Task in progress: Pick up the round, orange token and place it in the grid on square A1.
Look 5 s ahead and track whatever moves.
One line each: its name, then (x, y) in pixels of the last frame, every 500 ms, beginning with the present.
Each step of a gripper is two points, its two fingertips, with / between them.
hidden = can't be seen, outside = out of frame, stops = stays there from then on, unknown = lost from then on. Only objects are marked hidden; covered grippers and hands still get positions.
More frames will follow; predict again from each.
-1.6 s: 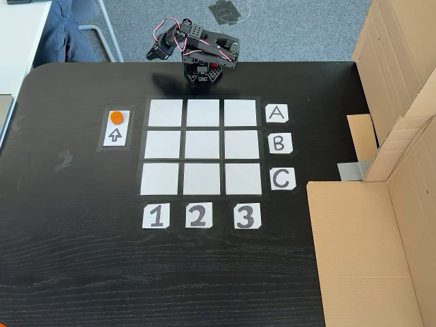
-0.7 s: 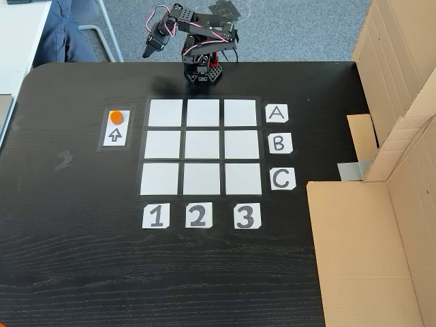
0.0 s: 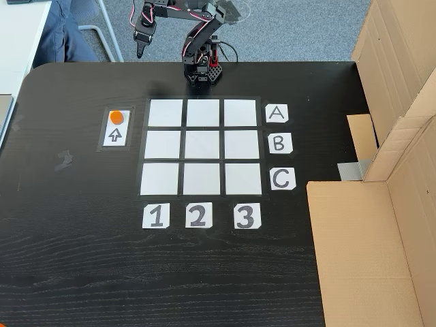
round orange token: (116, 118) (116, 118) (116, 118) (116, 118) (116, 118) (116, 118) (116, 118) (116, 118) (114, 115) (111, 111) (109, 103)
gripper: (142, 50)/(140, 56) (130, 60)/(128, 67) (120, 78)/(118, 87) (110, 94)/(110, 105) (115, 107)/(115, 120) (113, 111)/(114, 124) (116, 113)/(117, 126) (117, 114)/(118, 127) (116, 115)/(117, 123) (116, 115)/(117, 122) (106, 101)/(106, 108)

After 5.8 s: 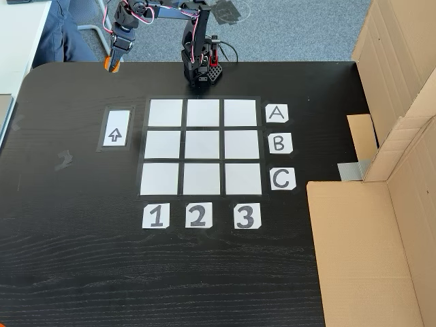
round orange token: (112, 65) (139, 66) (160, 80) (166, 94) (165, 103) (165, 106) stops
gripper: (109, 65)/(110, 71) (137, 63)/(138, 70) (157, 79)/(161, 86) (164, 94)/(169, 100) (160, 104)/(166, 110) (161, 106)/(166, 112) (162, 106)/(167, 113) (156, 107)/(165, 118) (128, 92)/(133, 104) (128, 63)/(130, 75) (131, 35)/(129, 44)

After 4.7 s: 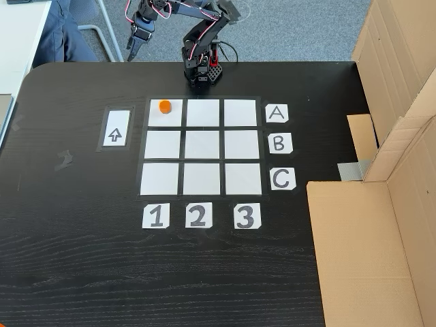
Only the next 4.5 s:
gripper: (128, 50)/(128, 61) (138, 34)/(135, 41) (151, 44)/(148, 49) (148, 53)/(146, 57) (148, 56)/(148, 56) stops

